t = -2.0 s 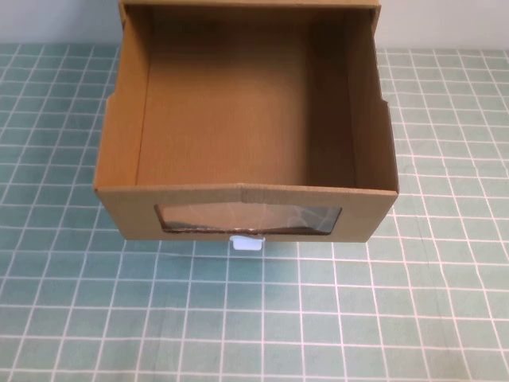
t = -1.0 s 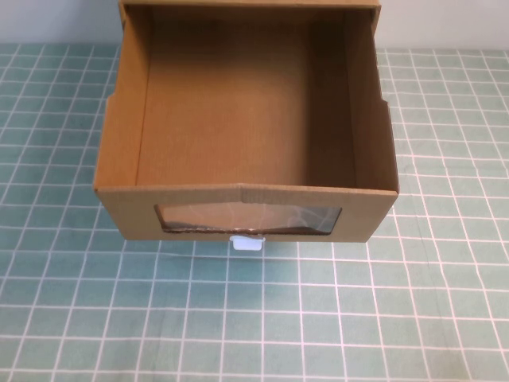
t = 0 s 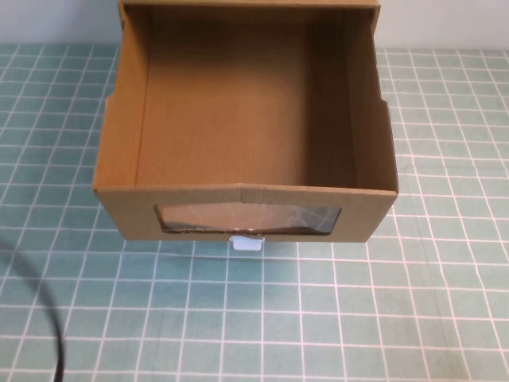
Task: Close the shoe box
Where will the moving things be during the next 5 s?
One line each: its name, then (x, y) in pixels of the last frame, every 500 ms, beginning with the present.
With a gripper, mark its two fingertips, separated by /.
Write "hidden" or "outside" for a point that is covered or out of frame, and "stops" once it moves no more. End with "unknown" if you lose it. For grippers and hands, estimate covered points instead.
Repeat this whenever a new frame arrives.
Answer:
brown cardboard shoe box drawer: (247, 127) (247, 127) (247, 127) (247, 127) (247, 127) (247, 127) (247, 127) (247, 127) (248, 121) (251, 105) (250, 81)
right gripper: outside outside outside outside outside outside (502, 343)/(505, 326) (410, 257)/(407, 240) (290, 232)/(284, 211) (264, 142)/(261, 125) (251, 73)/(248, 58)

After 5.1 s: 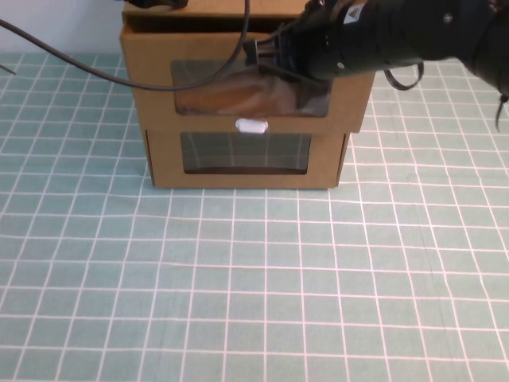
brown cardboard shoe box drawer: (250, 76) (250, 64) (250, 59) (250, 54) stops
left gripper: (186, 1)/(182, 7) (186, 1)/(182, 7) (186, 1)/(182, 7) outside outside outside (2, 326)/(14, 333) (9, 333)/(22, 341) stops
right gripper: (249, 60)/(247, 45) (247, 41)/(246, 26) (273, 37)/(272, 22) (301, 16)/(301, 2) outside outside (500, 335)/(507, 322) (475, 376)/(484, 368) outside outside outside

